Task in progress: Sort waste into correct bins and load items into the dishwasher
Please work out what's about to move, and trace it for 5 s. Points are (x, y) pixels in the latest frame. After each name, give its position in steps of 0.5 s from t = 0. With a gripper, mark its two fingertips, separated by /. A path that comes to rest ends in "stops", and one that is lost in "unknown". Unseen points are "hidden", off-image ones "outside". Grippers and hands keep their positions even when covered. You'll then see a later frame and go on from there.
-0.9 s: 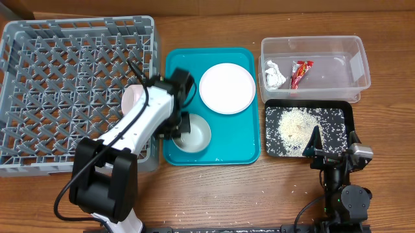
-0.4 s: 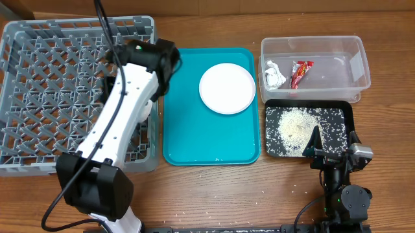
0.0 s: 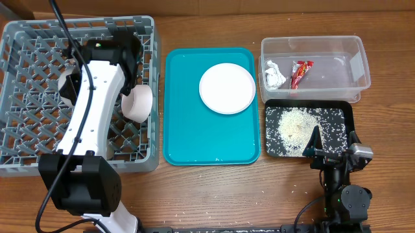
grey bowl: (73, 87) (84, 92) (93, 97) (106, 110) (117, 122) stops
pale pink plate: (227, 89) (227, 89) (227, 89) (227, 89) (227, 89) (227, 89) (220, 101) (136, 90) (53, 86) (44, 93) (72, 101)
robot's left gripper: (62, 94)/(62, 94) (74, 96)/(74, 96) (82, 97)/(83, 98) (91, 94)/(116, 89) (143, 75)/(171, 69) (202, 79)/(223, 79) (201, 104)/(201, 104) (101, 89)/(101, 89) (24, 90)/(24, 90) (40, 92)/(40, 92) (46, 84)/(81, 84)

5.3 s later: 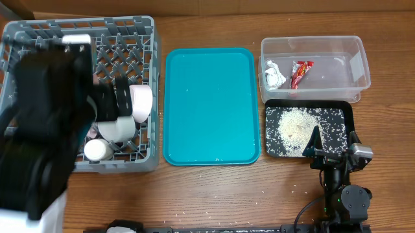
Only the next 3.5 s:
robot's left gripper: (74, 89)/(124, 85) (98, 107)/(147, 118) (111, 125)/(155, 139) (131, 129)/(167, 138) (136, 134)/(169, 143) stops

